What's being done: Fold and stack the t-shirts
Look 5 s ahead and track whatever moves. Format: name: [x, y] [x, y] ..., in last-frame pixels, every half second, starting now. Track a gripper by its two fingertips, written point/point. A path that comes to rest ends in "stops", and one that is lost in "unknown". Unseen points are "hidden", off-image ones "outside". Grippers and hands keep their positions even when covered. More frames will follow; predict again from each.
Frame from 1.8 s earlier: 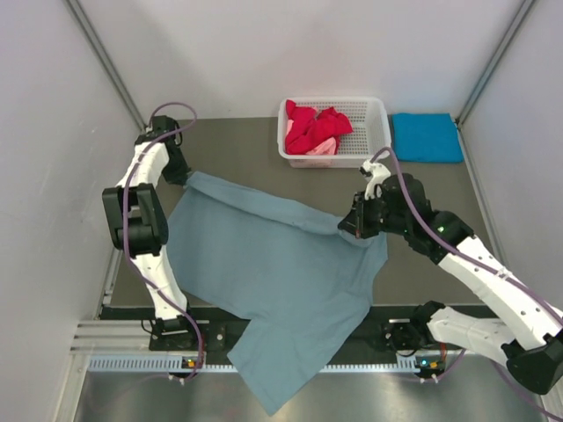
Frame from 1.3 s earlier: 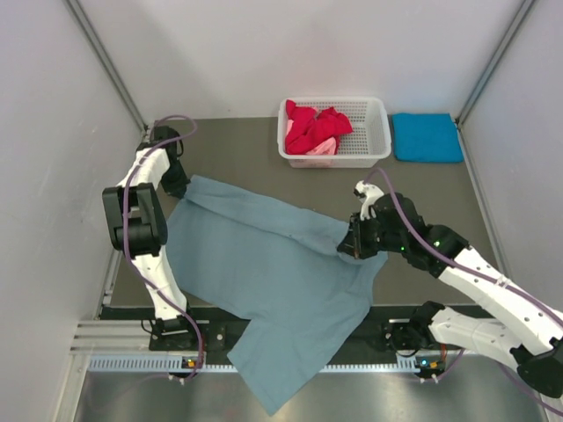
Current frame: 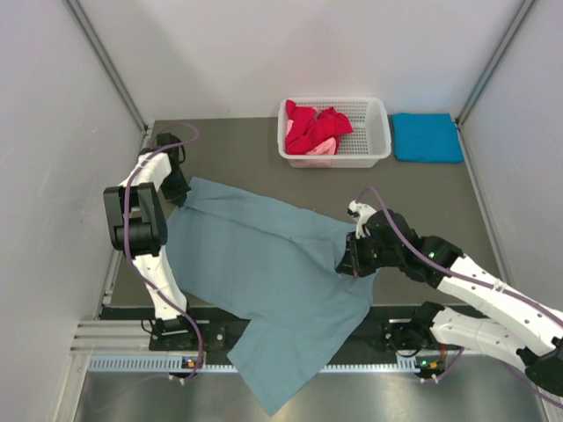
grey-blue t-shirt: [276, 272] [276, 272] [276, 273] [276, 272] [276, 272] [276, 272] [276, 272] [276, 272] [278, 271] [287, 263] [296, 255]
robot's left gripper: [180, 206]/[180, 206] [176, 201]/[176, 201] [175, 204]/[175, 204] [175, 200]/[175, 200] [179, 185]/[179, 185] [178, 200]/[178, 200] [166, 190]/[178, 184] [201, 185]/[210, 180] [207, 184]/[213, 180] [203, 174]/[210, 171] [204, 174]/[210, 171]
robot's right gripper: [337, 269]/[337, 269] [338, 268]/[338, 268] [336, 273]/[337, 273] [339, 270]/[339, 270] [350, 231]/[350, 231] [340, 261]/[340, 261] [340, 256]/[352, 255] [376, 237]/[390, 244] [377, 238]/[383, 242] [390, 236]/[390, 236] [394, 207]/[394, 207]

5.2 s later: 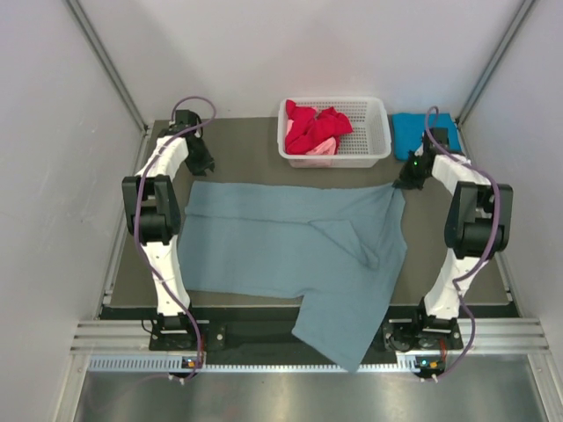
robot's left gripper: [206, 174]/[212, 171] [207, 179]/[209, 178] [207, 196]/[208, 195] [207, 197]/[208, 196] [206, 198]/[208, 197] [206, 197]/[207, 196] [201, 197]/[203, 196] [202, 205]/[205, 203] stops
robot's right gripper: [395, 187]/[395, 187] [394, 173]/[407, 178] [340, 199]/[353, 202] [340, 208]/[350, 209] [341, 217]/[356, 219] [346, 182]/[353, 183] [353, 164]/[366, 167] [353, 198]/[366, 201] [347, 214]/[355, 215] [345, 213]/[346, 213] [337, 228]/[340, 228]

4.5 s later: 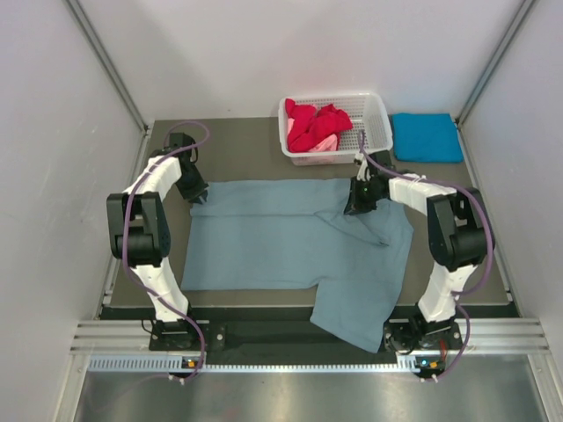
robot's left gripper: [201, 202]/[204, 201] [202, 204]/[205, 203] [194, 215]/[199, 212] [179, 244]/[185, 237] [192, 271]/[195, 264] [185, 286]/[188, 279] [178, 291]/[181, 283] [184, 293]/[187, 284] [185, 286]/[186, 282] [184, 281]/[184, 281] [183, 277]/[183, 277]
robot's right gripper: [345, 213]/[345, 213] [337, 228]/[340, 228] [333, 239]/[345, 238] [323, 269]/[338, 261] [341, 304]/[354, 297] [344, 299]/[360, 293] [337, 293]/[352, 286] [339, 284]/[354, 277] [341, 278]/[356, 272] [343, 303]/[357, 296] [358, 318]/[373, 314]

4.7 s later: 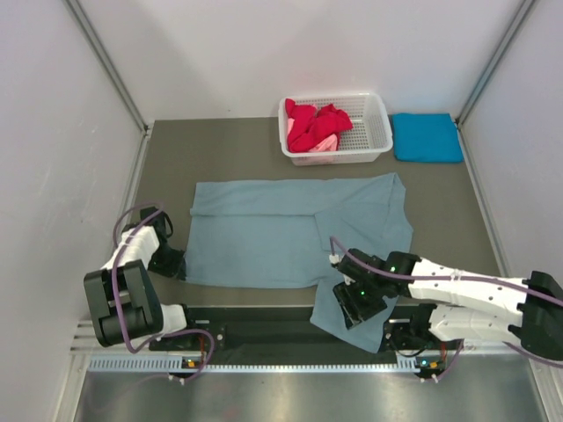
grey-blue t-shirt: [305, 245] [305, 245] [305, 245] [305, 244] [305, 244] [304, 242] [304, 238] [303, 235] [303, 233] [303, 230] [303, 224]
robot's left gripper: [183, 278]/[183, 278] [183, 277]/[183, 277] [182, 273]/[182, 273] [182, 271]/[182, 271] [182, 271]/[182, 271] [182, 271]/[182, 271] [177, 268]/[177, 268] [180, 279]/[180, 279] [182, 283]/[182, 283] [177, 267]/[177, 267] [180, 257]/[180, 257]
robot's right gripper: [348, 325]/[362, 317] [365, 298]/[383, 299] [378, 293]/[393, 299] [380, 303]/[391, 312] [383, 313]/[388, 318] [380, 291]/[380, 291] [390, 283]/[390, 283] [404, 271]/[404, 271] [413, 263]/[413, 263] [410, 261]/[410, 261] [409, 240]/[410, 241]

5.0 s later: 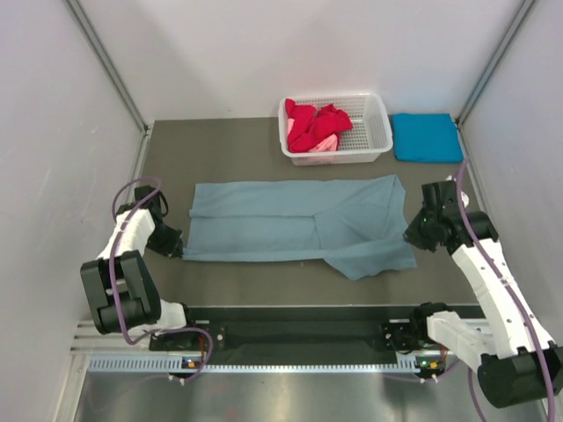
robot's left gripper: [180, 256]/[180, 256] [185, 234]/[185, 234] [188, 220]/[188, 220] [191, 216]/[191, 216] [192, 214]/[192, 214] [187, 213]/[195, 203] [196, 207]/[202, 199] [210, 226]/[213, 222] [209, 235]/[212, 231] stops
robot's right gripper: [409, 238]/[409, 238] [401, 215]/[401, 215] [399, 205]/[399, 205] [398, 201]/[398, 201] [397, 200]/[397, 200] [388, 188]/[396, 193] [397, 212]/[412, 220] [401, 235]/[410, 240] [399, 244]/[409, 249] [405, 248]/[405, 248] [412, 249]/[412, 249]

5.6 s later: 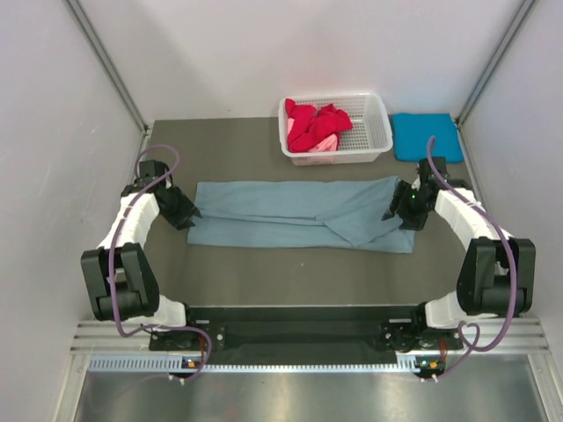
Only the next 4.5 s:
robot's right gripper: [384, 219]/[400, 227] [378, 224]/[390, 233] [379, 226]/[384, 229] [379, 214]/[382, 217] [379, 211]/[385, 216] [380, 214]/[383, 216] [375, 196]/[375, 196] [360, 189]/[360, 189] [352, 180]/[353, 181] [351, 177]/[351, 177]

